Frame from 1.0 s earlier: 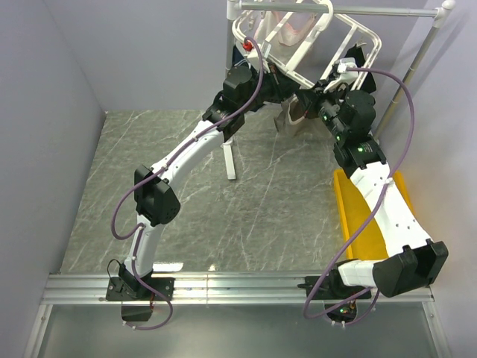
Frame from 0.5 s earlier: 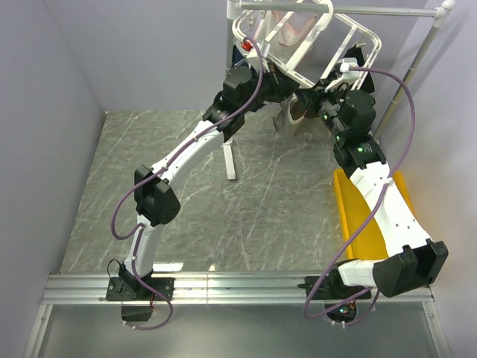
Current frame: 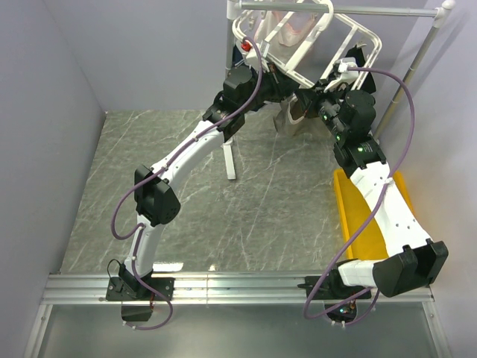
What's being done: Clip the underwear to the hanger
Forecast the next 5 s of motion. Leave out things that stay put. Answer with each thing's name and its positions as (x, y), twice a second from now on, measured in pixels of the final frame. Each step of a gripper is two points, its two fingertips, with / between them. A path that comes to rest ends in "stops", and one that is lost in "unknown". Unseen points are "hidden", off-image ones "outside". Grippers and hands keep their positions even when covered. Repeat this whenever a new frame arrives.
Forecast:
white plastic clip hanger: (307, 40) (307, 40) (310, 41) (311, 41) (312, 41) (313, 41) (313, 42) (315, 43) (322, 47) (328, 47) (330, 46)
beige underwear: (301, 116) (301, 115) (302, 115) (302, 114) (302, 114) (302, 114) (302, 114) (304, 113) (314, 117) (325, 123) (331, 125)
navy underwear with white trim: (250, 75) (250, 75) (251, 74) (251, 74) (251, 74) (252, 74) (252, 74) (256, 80) (265, 96) (272, 104) (274, 105)
pale pink underwear: (289, 34) (290, 34) (292, 37) (293, 37) (294, 37) (295, 38) (295, 38) (296, 39) (298, 43) (300, 46) (300, 47)
black underwear: (356, 75) (356, 76) (359, 80) (359, 82) (360, 82) (360, 82) (361, 82) (359, 84) (365, 87) (366, 79) (372, 73)
robot's left gripper: (301, 83)/(301, 83) (301, 82)/(301, 82) (301, 82)/(301, 82) (302, 81)/(302, 81) (303, 81)/(303, 81) (303, 82)/(303, 82) (303, 82)/(303, 82) (304, 79)/(304, 79) (311, 77)/(311, 77) (311, 85)/(311, 85) (306, 90)/(307, 90)
robot's right gripper: (296, 91)/(297, 91) (294, 91)/(295, 90) (294, 92)/(294, 91) (295, 91)/(296, 91) (296, 92)/(297, 92) (294, 94)/(298, 92) (293, 95)/(299, 93) (289, 100)/(299, 95) (278, 116)/(295, 108) (288, 114)/(306, 104) (290, 114)/(311, 104)

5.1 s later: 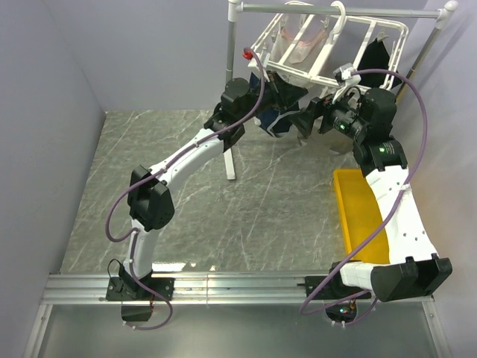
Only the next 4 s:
white plastic clip hanger: (330, 46) (324, 45) (314, 44) stops
navy underwear with white trim: (274, 104) (270, 103) (258, 93) (262, 95) (264, 97) stops
pale pink underwear: (300, 47) (295, 46) (282, 46) stops
black underwear: (373, 73) (364, 68) (349, 70) stops
robot's left gripper: (305, 90)/(306, 91) (295, 97)/(301, 100) (298, 103)/(304, 115) (304, 103)/(310, 116) (306, 109)/(314, 123) (306, 119)/(314, 132) (286, 131)/(296, 150) (240, 122)/(258, 134) (196, 148)/(219, 155)
robot's right gripper: (291, 115)/(312, 105) (293, 119)/(314, 105) (293, 123)/(315, 108) (295, 124)/(317, 112) (301, 120)/(326, 107) (302, 114)/(328, 96) (307, 117)/(332, 97) (308, 143)/(331, 130) (302, 177)/(324, 172)

